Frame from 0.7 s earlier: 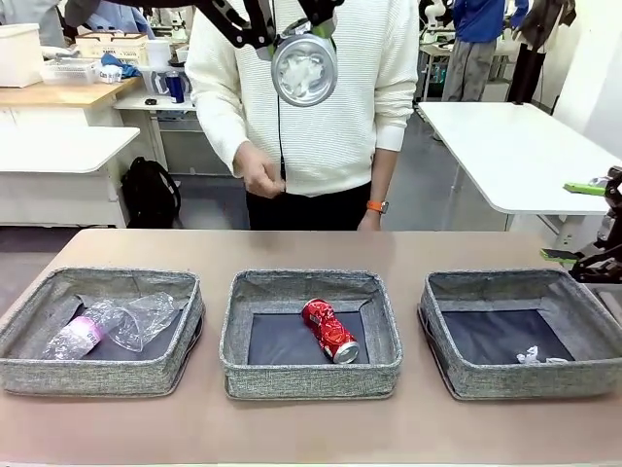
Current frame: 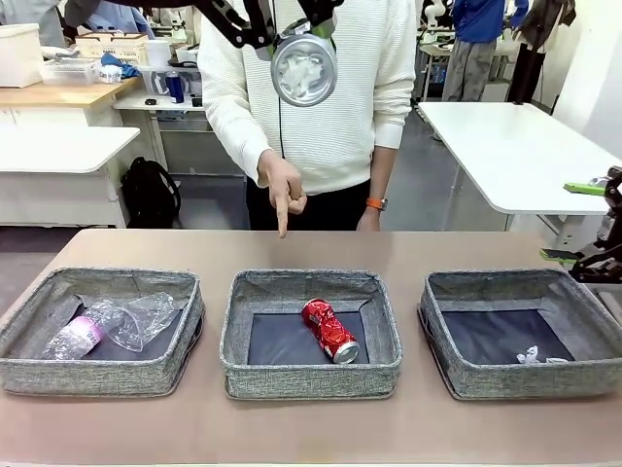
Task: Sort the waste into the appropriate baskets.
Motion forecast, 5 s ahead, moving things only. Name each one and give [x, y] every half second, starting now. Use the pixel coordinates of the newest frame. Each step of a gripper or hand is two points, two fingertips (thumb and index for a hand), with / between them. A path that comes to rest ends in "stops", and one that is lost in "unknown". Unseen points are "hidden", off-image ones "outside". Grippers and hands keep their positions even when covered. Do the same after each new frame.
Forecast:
black Pepsi can: [304, 64] [310, 123] [305, 242] [303, 284] [308, 289] [287, 326] [286, 342] stops
crushed red cola can: [330, 331] [330, 331] [330, 331] [330, 331] [330, 331] [345, 322] [329, 322] stops
hand on the left: [295, 198]/[283, 236] [294, 198]/[280, 236] [294, 199]/[280, 238] outside outside outside outside [253, 218]/[248, 230] [220, 234]/[212, 250] [218, 237]/[210, 253] [216, 240]/[209, 255]
hand on the right: [357, 237]/[363, 254] [356, 237]/[363, 254] [356, 237]/[363, 254] [356, 237]/[363, 254] [356, 237]/[363, 254] [355, 238]/[362, 255] [353, 239]/[359, 256] [340, 240]/[347, 257] [328, 238]/[334, 255] [328, 241]/[335, 258] [329, 244]/[336, 260]
robot's left gripper: [330, 66]/[295, 78] [333, 89]/[299, 100] [322, 250]/[296, 254] [320, 285]/[297, 285] [319, 275]/[296, 276] [329, 271]/[293, 273] [338, 261]/[284, 265] [351, 188]/[301, 218] [95, 124]/[83, 188] outside/[15, 228] [2, 161]/[19, 227]

